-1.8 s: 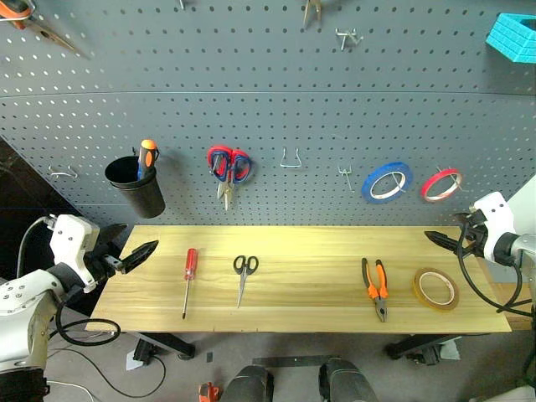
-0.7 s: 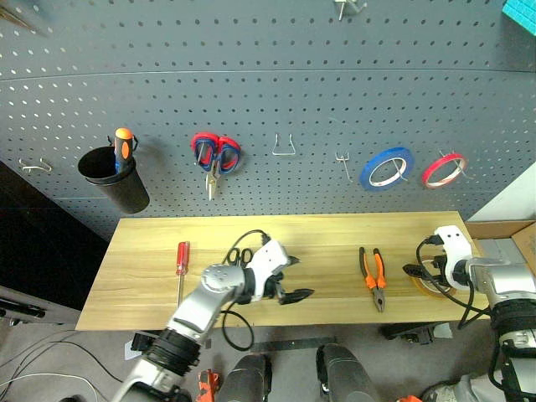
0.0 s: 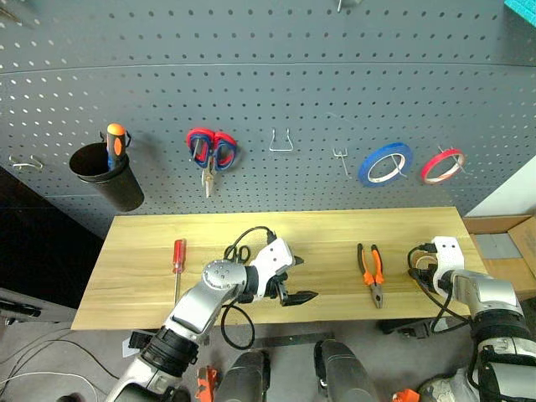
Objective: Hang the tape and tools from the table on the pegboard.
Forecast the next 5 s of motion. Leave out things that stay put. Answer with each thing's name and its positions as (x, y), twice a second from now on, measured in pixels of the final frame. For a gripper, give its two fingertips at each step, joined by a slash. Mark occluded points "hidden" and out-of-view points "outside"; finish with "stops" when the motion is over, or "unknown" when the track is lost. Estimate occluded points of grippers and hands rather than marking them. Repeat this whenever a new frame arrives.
yellow tape roll: (431, 273) (428, 223) (365, 176) (323, 166) (319, 172) (327, 174) (322, 170) (319, 166) (321, 164) (328, 162) (335, 160)
orange and black pliers: (372, 274) (355, 265) (350, 262) (359, 268) (363, 273) (364, 275) (361, 271) (359, 267) (361, 265) (318, 220) (279, 149)
black-handled scissors: (235, 266) hidden (214, 276) (226, 272) (231, 273) (232, 272) (228, 272) (225, 270) (226, 268) (229, 265) (231, 263)
red-handled screwdriver: (178, 270) (160, 284) (153, 288) (169, 280) (174, 279) (176, 279) (170, 280) (165, 279) (166, 277) (170, 273) hidden
left gripper: (304, 261)/(318, 294) (308, 202)/(328, 230) (263, 186)/(288, 211) (239, 199)/(265, 224) (240, 199)/(266, 225) (244, 196)/(270, 222) (256, 232)/(275, 262) (263, 261)/(279, 294) (263, 258)/(280, 292) (240, 224)/(265, 251) (217, 194)/(252, 215)
right gripper: (409, 272)/(424, 268) (400, 237)/(414, 232) (340, 197)/(352, 189) (304, 190)/(313, 181) (300, 195)/(310, 186) (303, 201)/(325, 192) (328, 243)/(353, 235) (348, 273)/(371, 267) (353, 271)/(370, 268) (311, 235)/(329, 218) (269, 169)/(294, 146)

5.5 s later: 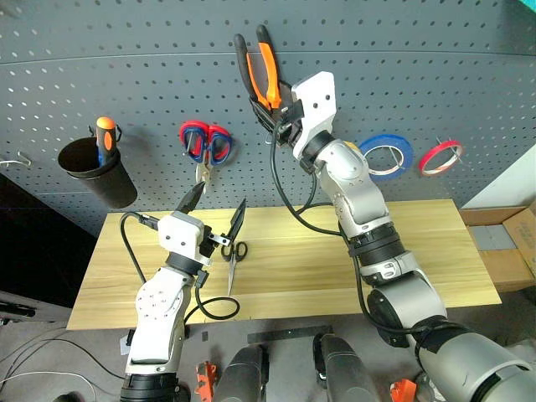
yellow tape roll: (340, 160) (340, 163) (339, 166) (333, 167) (332, 167) (331, 167) (337, 167) stops
orange and black pliers: (263, 81) (269, 99) (281, 123) (276, 128) (274, 128) (274, 128) (281, 126) stops
black-handled scissors: (233, 263) (235, 264) (237, 265) (233, 267) (232, 267) (238, 268) (237, 240) (225, 179) (217, 177) (209, 175) (209, 173)
left gripper: (204, 181)/(245, 198) (204, 196)/(242, 211) (204, 212)/(239, 226) (215, 250)/(246, 263) (219, 269)/(248, 278) (229, 275)/(235, 276) (229, 251)/(235, 253) (217, 196)/(225, 199) (211, 192)/(219, 194) (205, 189)/(212, 190) (207, 184)/(213, 185)
right gripper: (250, 99)/(279, 81) (257, 122)/(287, 100) (267, 152)/(299, 125) (280, 243)/(301, 211) (285, 290)/(299, 254) (286, 292)/(300, 257) (284, 286)/(296, 250) (279, 283)/(288, 244) (274, 282)/(284, 243) (270, 282)/(280, 243) (257, 260)/(272, 220)

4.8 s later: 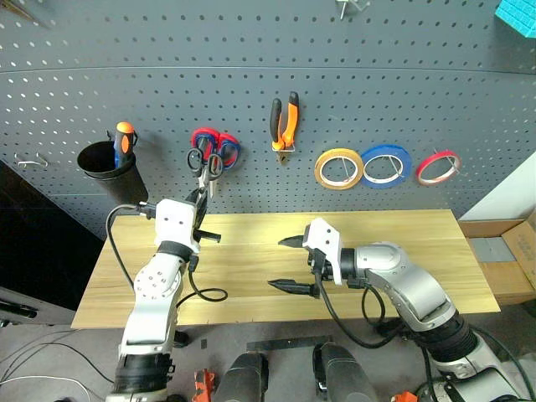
yellow tape roll: (339, 168) (339, 169) (339, 170) (340, 171) (340, 171) (338, 172) (337, 171) (344, 173) (353, 177) (352, 177) (348, 176)
orange and black pliers: (284, 129) (284, 129) (285, 131) (285, 131) (286, 132) (284, 132) (283, 132) (292, 133) (302, 136) (301, 136) (296, 135)
black-handled scissors: (204, 173) (212, 170) (214, 169) (214, 169) (214, 169) (211, 169) (210, 169) (220, 168) (230, 167) (229, 167) (225, 168)
red-handled screwdriver: hidden hidden hidden hidden hidden (179, 269) (168, 252) (128, 157) (57, 53) (96, 102) (113, 149)
left gripper: (201, 187)/(208, 188) (211, 180)/(219, 181) (214, 175)/(224, 177) (191, 205)/(210, 207) (168, 236)/(195, 237) (160, 256)/(187, 258) (162, 245)/(173, 245) (117, 155)/(139, 153) (38, 44)/(66, 41) (82, 92)/(110, 91) (87, 110)/(137, 114)
right gripper: (267, 281)/(277, 243) (256, 235)/(276, 198) (254, 200)/(281, 167) (254, 225)/(276, 190) (254, 250)/(272, 214) (254, 267)/(269, 229) (250, 269)/(264, 229) (237, 261)/(246, 213) (220, 247)/(228, 194) (221, 244)/(231, 192) (229, 234)/(242, 186)

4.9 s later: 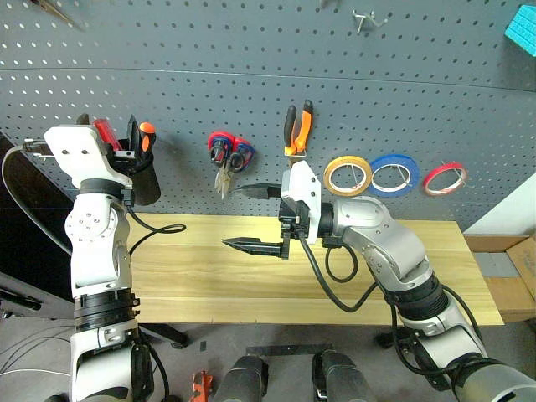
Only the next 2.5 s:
yellow tape roll: (348, 176) (348, 176) (345, 175) (334, 174) (325, 183) (326, 184)
orange and black pliers: (296, 135) (296, 135) (293, 135) (281, 136) (274, 148) (275, 150)
black-handled scissors: (225, 168) (225, 168) (222, 168) (209, 171) (207, 183) (209, 185)
red-handled screwdriver: (113, 149) (111, 147) (106, 149) (95, 160) (100, 173) (104, 176)
left gripper: (85, 114)/(132, 115) (95, 95)/(155, 113) (151, 145)/(194, 162) (174, 184)/(209, 199) (166, 219)/(198, 229) (103, 233)/(140, 239)
right gripper: (222, 240)/(233, 190) (260, 210)/(279, 170) (325, 208)/(349, 182) (380, 209)/(413, 191) (418, 234)/(451, 224) (446, 234)/(481, 224)

